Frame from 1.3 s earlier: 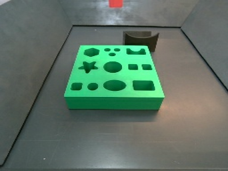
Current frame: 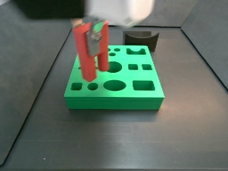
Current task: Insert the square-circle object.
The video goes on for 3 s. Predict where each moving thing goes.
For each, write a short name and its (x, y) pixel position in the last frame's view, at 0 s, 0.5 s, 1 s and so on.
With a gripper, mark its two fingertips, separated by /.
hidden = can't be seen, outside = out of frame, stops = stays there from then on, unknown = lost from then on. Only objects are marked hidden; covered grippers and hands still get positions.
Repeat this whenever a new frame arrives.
red square-circle peg: (92, 48) (81, 58) (83, 64) (83, 65) (82, 66) stops
robot gripper: (94, 54)/(87, 49) (79, 63)/(78, 57) (75, 70)/(76, 62) (73, 70)/(75, 63) (71, 70)/(75, 63) stops

